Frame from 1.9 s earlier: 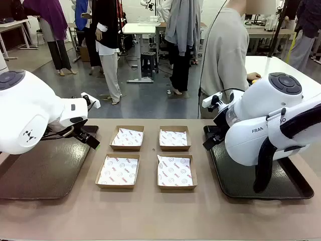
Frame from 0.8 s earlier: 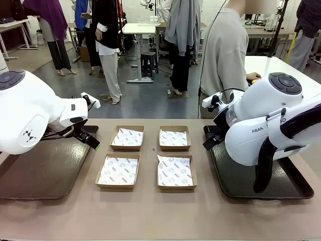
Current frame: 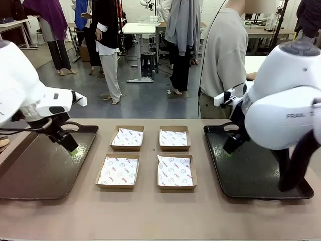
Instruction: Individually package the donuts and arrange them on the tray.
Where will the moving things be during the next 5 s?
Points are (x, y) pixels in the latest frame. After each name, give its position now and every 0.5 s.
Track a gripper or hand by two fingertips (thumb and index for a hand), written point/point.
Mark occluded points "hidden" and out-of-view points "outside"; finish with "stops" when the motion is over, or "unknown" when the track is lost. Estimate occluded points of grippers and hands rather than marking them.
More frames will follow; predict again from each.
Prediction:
small black serving tray: hidden (263, 86) (262, 82) (258, 81) (248, 83) (224, 84) (188, 83) (160, 88) (151, 93) (148, 96) (145, 99)
dark donut with colorful sprinkles: hidden hidden hidden (242, 80) (233, 80) (207, 79) (176, 75) (156, 79) (146, 82) (140, 86) (135, 90)
yellow frosted donut: hidden (257, 82) (256, 76) (250, 75) (242, 76) (224, 77) (196, 77) (176, 83) (169, 87) (164, 89) (160, 91)
chocolate frosted donut: hidden hidden (262, 83) (263, 84) (251, 85) (219, 85) (177, 82) (146, 85) (134, 89) (132, 94) (130, 99)
red frosted donut: hidden hidden (273, 76) (269, 77) (260, 79) (236, 82) (198, 83) (167, 89) (159, 93) (159, 97) (158, 100)
hand on the left: outside outside (263, 88)/(262, 93) (253, 88)/(249, 93) (234, 87)/(230, 91) (201, 82)/(196, 87) (161, 78)/(157, 80) (138, 79)/(135, 79) (125, 83)/(122, 83) (119, 89)/(116, 90) (113, 95)/(109, 96)
hand on the right: (254, 79)/(259, 77) (255, 78)/(261, 77) (255, 71)/(260, 71) (258, 72)/(261, 70) (256, 75)/(259, 73) (242, 79)/(246, 79) (212, 82)/(218, 84) (189, 92)/(194, 95) (183, 96)/(188, 98) (181, 98)/(187, 99) (180, 99)/(185, 100)
robot's left gripper: (75, 153)/(58, 141) (62, 157)/(45, 144) (67, 157)/(50, 146) (71, 133)/(60, 146) (42, 110)/(41, 134) (14, 110)/(17, 136) (6, 112)/(8, 138) stops
robot's right gripper: (245, 140)/(227, 153) (262, 150)/(243, 165) (259, 153)/(239, 165) (258, 153)/(246, 142) (288, 142)/(293, 119) (314, 148)/outside outside stops

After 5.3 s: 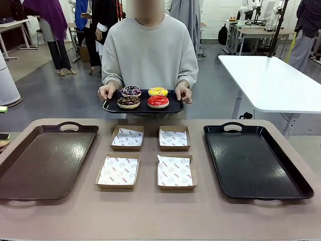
small black serving tray: (143, 101) (144, 99) (149, 96) (156, 95) (158, 93) (159, 92) stops
dark donut with colorful sprinkles: (131, 92) (133, 89) (138, 87) (144, 85) (146, 84) stops
yellow frosted donut: (158, 92) (159, 90) (164, 88) (169, 87) (171, 85) stops
chocolate frosted donut: (129, 102) (130, 99) (135, 96) (141, 95) (144, 93) (145, 91) stops
red frosted donut: (158, 102) (159, 99) (164, 96) (170, 95) (171, 93) (172, 92) stops
hand on the left: (110, 98)/(105, 99) (111, 95)/(106, 96) (116, 92)/(112, 94) (123, 90)/(120, 92) (125, 89)/(122, 90) (127, 88)/(123, 89) stops
hand on the right: (179, 99)/(184, 100) (180, 97)/(185, 97) (185, 95)/(190, 95) (190, 94)/(194, 94) (191, 92)/(196, 92) (192, 91)/(196, 92) (192, 90)/(196, 91) stops
robot's left gripper: (6, 113)/(8, 138) (6, 113)/(8, 138) (6, 113)/(8, 138) (17, 110)/(17, 135) (75, 96)/(61, 112) (109, 123)/(88, 127) (121, 137)/(101, 136) (124, 138)/(104, 136) (124, 138)/(105, 136) (123, 137)/(103, 135) (123, 135)/(104, 134)

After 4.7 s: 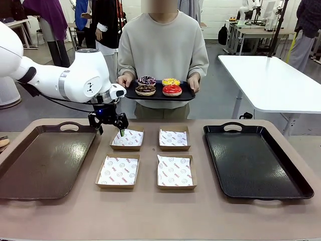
small black serving tray: (159, 90) (159, 91) (160, 91) (160, 91) (160, 92) (161, 94) (161, 96) (162, 96) (163, 96) stops
dark donut with colorful sprinkles: (146, 81) (147, 82) (147, 82) (147, 81) (147, 83) (148, 85) (148, 87) (147, 81) (143, 84) (134, 103) (130, 113)
yellow frosted donut: (171, 83) (172, 84) (172, 84) (172, 83) (172, 84) (172, 86) (172, 88) stops
chocolate frosted donut: (145, 90) (146, 91) (146, 91) (146, 90) (146, 92) (147, 95) (147, 97) (149, 97) (150, 97) (151, 99) (151, 100)
red frosted donut: (172, 90) (173, 91) (173, 91) (173, 91) (173, 92) (173, 94) (173, 96) (175, 97) (176, 98) stops
paper-lined cardboard box: (127, 138) (127, 138) (128, 138) (128, 138) (127, 132) (127, 122) (126, 112) stops
hand on the left: (127, 86)/(123, 87) (128, 87)/(124, 88) (128, 87)/(124, 88) (128, 86)/(124, 88) (134, 85)/(129, 87) (144, 81)/(138, 85) (154, 78)/(148, 84) (155, 76)/(149, 81) (153, 84)/(147, 86) (147, 104)/(140, 106) (147, 105)/(136, 109)
hand on the right: (193, 88)/(196, 91) (193, 89)/(196, 92) (193, 90)/(197, 92) (193, 89)/(197, 92) (193, 90)/(197, 93) (194, 92)/(197, 94) (194, 94)/(198, 96) (195, 95)/(198, 97) stops
robot's left gripper: (122, 135)/(102, 134) (125, 135)/(105, 134) (117, 136)/(113, 136) (116, 137)/(114, 137) (115, 137)/(115, 137) (115, 124)/(115, 124) (111, 108)/(111, 108) stops

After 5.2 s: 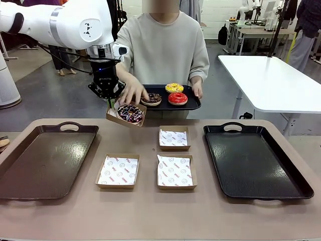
small black serving tray: (165, 97) (159, 97) (159, 95) (160, 93) (160, 92) (162, 92) (163, 91) (163, 91) (162, 92) (160, 92) (159, 91)
dark donut with colorful sprinkles: (130, 114) (130, 114) (113, 115) (95, 116) (81, 118) (73, 122) (66, 126) (66, 126) (65, 128) stops
chocolate frosted donut: (151, 99) (145, 98) (146, 95) (146, 93) (147, 91) (149, 91) (150, 90) (151, 91) (149, 91) (148, 92) (147, 91)
red frosted donut: (178, 99) (172, 97) (173, 95) (173, 93) (174, 91) (175, 91) (177, 91) (177, 91) (176, 92) (174, 92) (173, 92)
paper-lined cardboard box: (126, 112) (126, 112) (108, 113) (90, 114) (76, 117) (68, 121) (61, 124) (60, 124) (60, 126) stops
hand on the left: (148, 99)/(137, 104) (126, 93)/(122, 95) (127, 91)/(123, 93) (127, 89)/(124, 90) (129, 87)/(125, 89) (130, 86)/(126, 88) (132, 86)/(128, 88) (133, 86)/(129, 88) (131, 87)/(127, 89) stops
hand on the right: (197, 95)/(200, 97) (192, 95)/(195, 97) (192, 93)/(196, 96) (193, 91)/(197, 94) (193, 90)/(197, 93) (194, 88)/(198, 92) (195, 87)/(199, 91) (195, 87)/(199, 91) (194, 88)/(198, 92) stops
robot's left gripper: (111, 106)/(111, 106) (111, 106)/(111, 106) (105, 105)/(105, 105) (82, 105)/(82, 105) (55, 112)/(55, 112) (44, 119)/(44, 119) (45, 118)/(45, 118) (45, 118)/(45, 118) (43, 120)/(42, 120) (46, 123)/(45, 123) (46, 123)/(46, 123)
robot's right gripper: outside outside (307, 136)/(309, 112) (253, 102)/(240, 82) (218, 107)/(199, 94) (213, 116)/(193, 106) (213, 115)/(193, 105) (213, 115)/(193, 105) (206, 120)/(185, 116) (202, 127)/(181, 123) (201, 127)/(181, 124)

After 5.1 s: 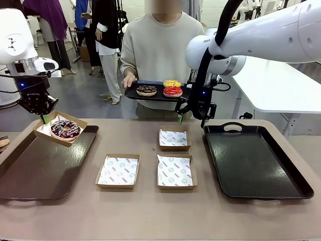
dark donut with colorful sprinkles: (66, 130) (65, 131) (63, 135) (64, 133) (66, 136) (67, 138) (66, 139) stops
paper-lined cardboard box: (60, 129) (60, 129) (59, 133) (59, 132) (61, 135) (62, 137) (62, 138) stops
paper-lined cardboard box: (175, 138) (175, 138) (175, 138) (175, 138) (175, 138) (175, 138) (175, 138) (175, 138) (177, 139) (177, 131) (177, 123)
robot's left gripper: (46, 123)/(46, 123) (46, 120)/(46, 120) (44, 130)/(44, 130) (45, 128)/(44, 128) (46, 131)/(46, 131) (48, 135)/(48, 135) (53, 134)/(43, 135) (53, 135)/(43, 136) (57, 132)/(38, 134) (58, 130)/(36, 133) (54, 115)/(35, 122)
robot's right gripper: (201, 127)/(180, 123) (199, 130)/(178, 127) (199, 135)/(179, 131) (198, 138)/(178, 136) (200, 138)/(180, 136) (199, 139)/(180, 138) (194, 142)/(183, 142) (193, 140)/(183, 140) (189, 140)/(189, 140) (189, 140)/(189, 140) (193, 124)/(192, 124)

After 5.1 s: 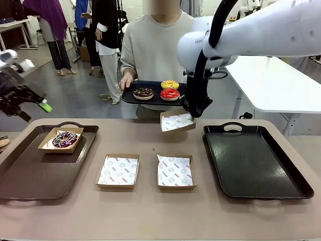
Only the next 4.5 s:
small black serving tray: (156, 93) (156, 96) (156, 96) (156, 96) (157, 96) (157, 96) (154, 94) (150, 96) stops
yellow frosted donut: (170, 85) (169, 87) (169, 87) (158, 76) (159, 91) (164, 105) stops
chocolate frosted donut: (144, 94) (144, 98) (143, 98) (144, 98) (144, 98) (144, 97) (141, 95) (137, 97) stops
red frosted donut: (170, 95) (170, 97) (169, 97) (170, 97) (171, 97) (170, 96) (168, 94) (164, 96) stops
paper-lined cardboard box: (178, 121) (172, 110) (166, 108) stops
hand on the left: (127, 87)/(122, 89) (152, 74)/(144, 81) (170, 83)/(166, 91) (164, 72)/(158, 78) (168, 86)/(163, 92) (173, 97)/(169, 105) (141, 75)/(132, 78) (119, 92)/(115, 96) stops
hand on the right: outside (191, 92)/(194, 96) (190, 93)/(193, 98) (190, 93)/(193, 98) (190, 93)/(194, 97) (190, 92)/(193, 96) (188, 90)/(192, 94) (184, 93)/(188, 96) stops
robot's left gripper: (47, 112)/(30, 121) outside outside outside stops
robot's right gripper: (193, 119)/(192, 119) (187, 109)/(187, 109) (181, 107)/(181, 107) stops

